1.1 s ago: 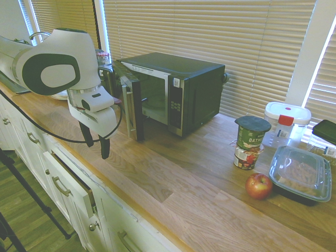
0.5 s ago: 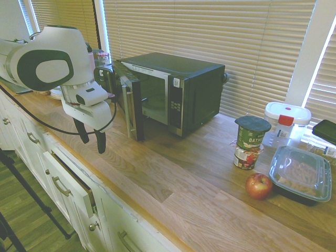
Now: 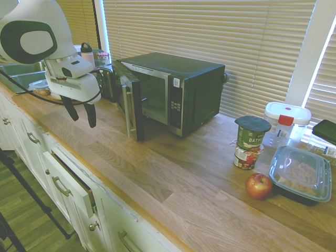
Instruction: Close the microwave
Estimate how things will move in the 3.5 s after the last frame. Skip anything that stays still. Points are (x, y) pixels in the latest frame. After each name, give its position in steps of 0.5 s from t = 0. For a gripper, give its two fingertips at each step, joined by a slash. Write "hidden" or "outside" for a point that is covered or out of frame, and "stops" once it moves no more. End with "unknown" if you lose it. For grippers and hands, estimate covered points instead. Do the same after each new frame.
black microwave door: (128, 99) (128, 99) (128, 99) (137, 96) (141, 95) stops
gripper: (95, 125)/(80, 119) (105, 108)/(90, 103) (125, 99)/(111, 95) (144, 93)/(131, 89) (151, 85)/(139, 81) (153, 89)/(141, 84) (140, 103)/(127, 96) (126, 138)/(113, 128)

